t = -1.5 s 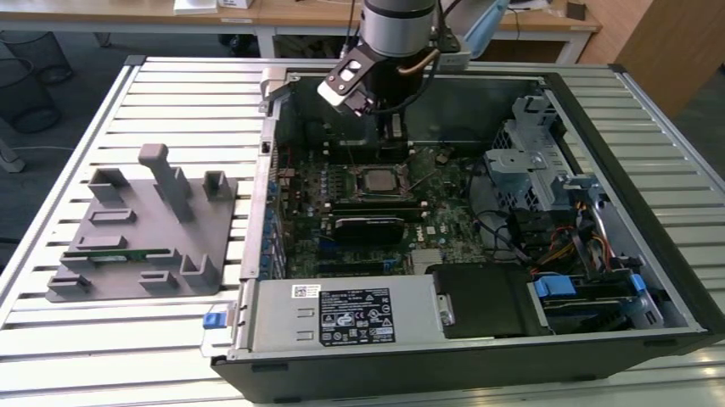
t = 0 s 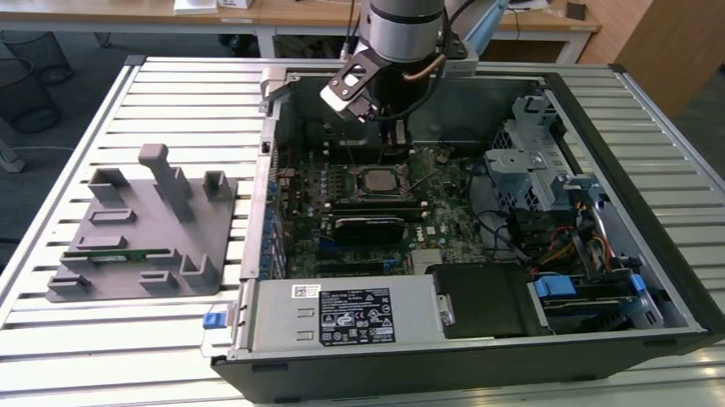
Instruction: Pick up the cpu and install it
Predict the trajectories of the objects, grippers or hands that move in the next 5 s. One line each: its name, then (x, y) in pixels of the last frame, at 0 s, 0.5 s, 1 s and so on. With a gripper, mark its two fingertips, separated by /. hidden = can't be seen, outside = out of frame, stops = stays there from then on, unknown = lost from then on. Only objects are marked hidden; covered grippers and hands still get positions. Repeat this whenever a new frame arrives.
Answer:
gripper: (386, 169)/(386, 168) (387, 168)/(387, 167) (388, 164)/(388, 163) (388, 166)/(388, 166) (394, 167)/(394, 166) (406, 166)/(406, 165) (415, 164)/(415, 164) (421, 163)/(421, 163) (423, 161)/(423, 161) (426, 159)/(426, 159) (435, 160)/(435, 159)

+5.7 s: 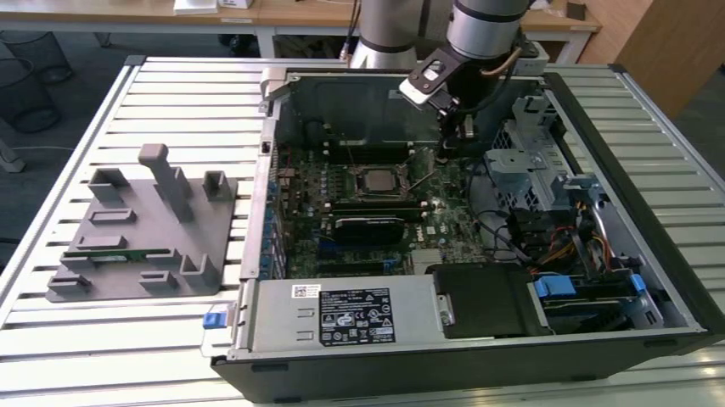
metal CPU socket lever: (423, 181) (421, 180) (420, 179) (419, 178) (417, 177) (415, 177) (412, 176) (410, 175) (408, 175) (406, 174) (399, 175)
gripper: (442, 162)/(442, 162) (441, 166)/(441, 166) (437, 167)/(437, 167) (431, 168)/(430, 168) (424, 169)/(424, 169) (419, 170)/(419, 170) (414, 171)/(414, 171) (412, 172)/(412, 172) (410, 173)/(409, 173) (405, 175)/(405, 175) (395, 177)/(395, 177)

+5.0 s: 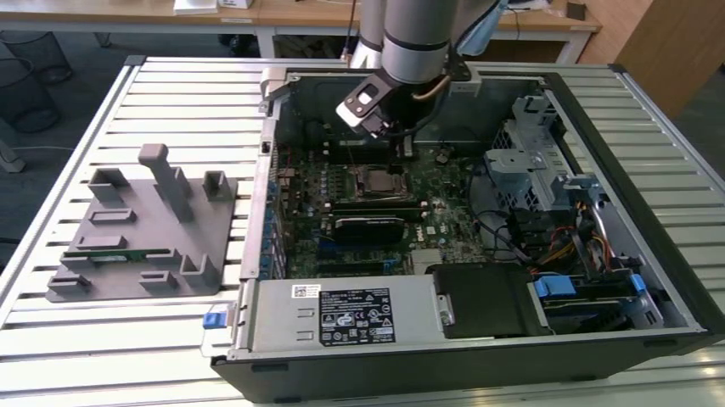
metal CPU socket lever: (399, 175) (395, 176) (391, 178) (386, 181) (385, 183) stops
gripper: (395, 177)/(395, 177) (387, 178)/(386, 178) (379, 179)/(379, 178) (369, 180)/(369, 179) (366, 181)/(366, 181) stops

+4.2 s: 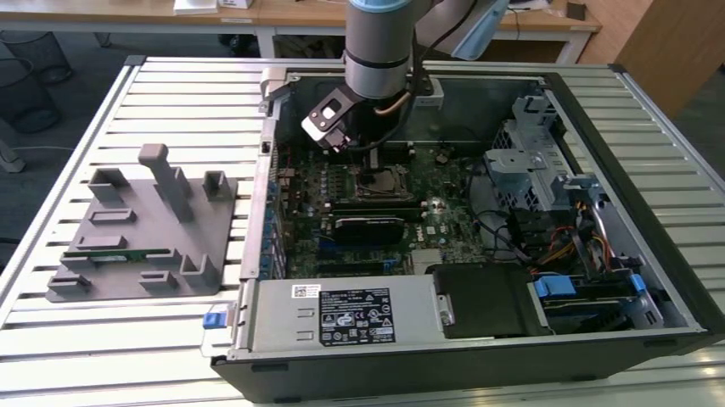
gripper: (365, 186)/(365, 186) (365, 186)/(365, 186) (365, 186)/(365, 185) (365, 187)/(365, 186) (365, 185)/(365, 184) (365, 183)/(365, 182) (367, 184)/(367, 184) (371, 184)/(371, 184) (375, 184)/(375, 184) stops

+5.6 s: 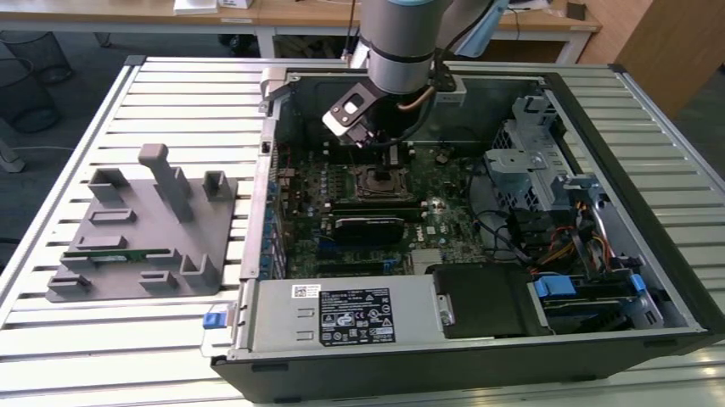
gripper: (381, 184)/(381, 183) (381, 181)/(381, 181) (382, 177)/(382, 177) (384, 173)/(384, 172) (385, 167)/(385, 167) stops

